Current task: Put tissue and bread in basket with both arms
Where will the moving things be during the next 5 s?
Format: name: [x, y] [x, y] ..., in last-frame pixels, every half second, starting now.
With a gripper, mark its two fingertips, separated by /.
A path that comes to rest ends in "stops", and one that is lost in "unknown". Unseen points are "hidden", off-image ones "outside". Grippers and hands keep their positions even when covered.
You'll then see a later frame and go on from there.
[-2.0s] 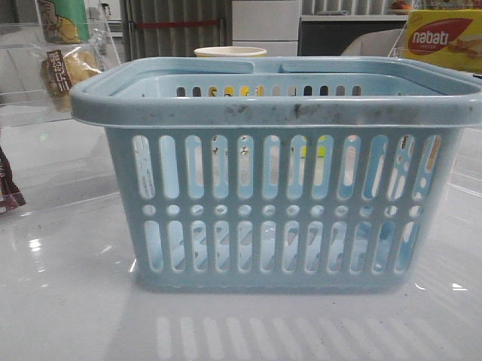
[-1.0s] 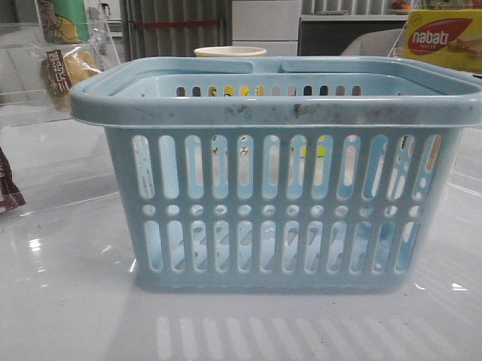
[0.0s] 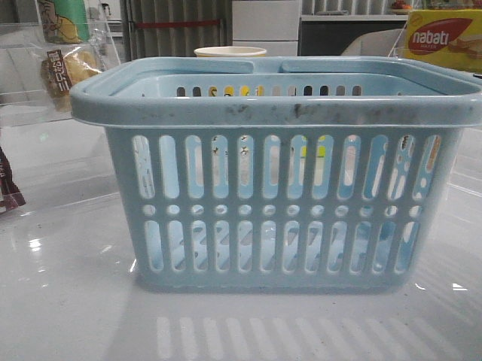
black tissue pack: hidden hidden hidden hidden hidden hidden hidden hidden hidden [371, 2] [315, 135]

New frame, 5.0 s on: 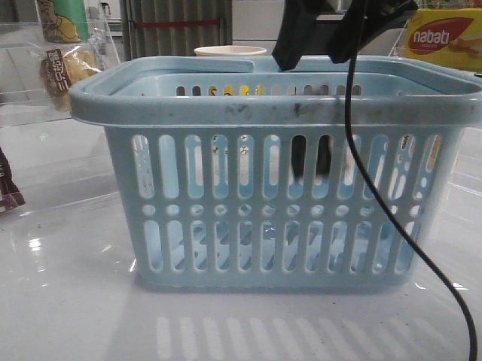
black tissue pack: [315, 134] [369, 246] stops
bread in clear wrapper: [70, 76] [70, 76] [70, 76] [70, 76] [70, 76] [70, 76] [70, 76] [71, 76] [79, 71] [111, 38] [143, 5]
left gripper: outside outside outside outside outside outside [15, 67]/[67, 59] [27, 83]/[79, 75] [54, 83]/[70, 77] outside outside

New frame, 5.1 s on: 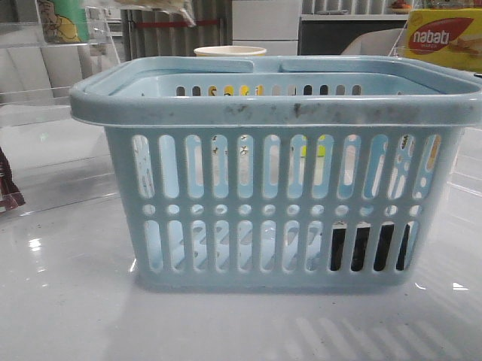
bread in clear wrapper: [147, 0] [265, 62] [236, 201] [233, 205] stops
left gripper: outside [231, 63]/[246, 55] [200, 13]/[243, 8] outside outside outside outside outside outside outside outside

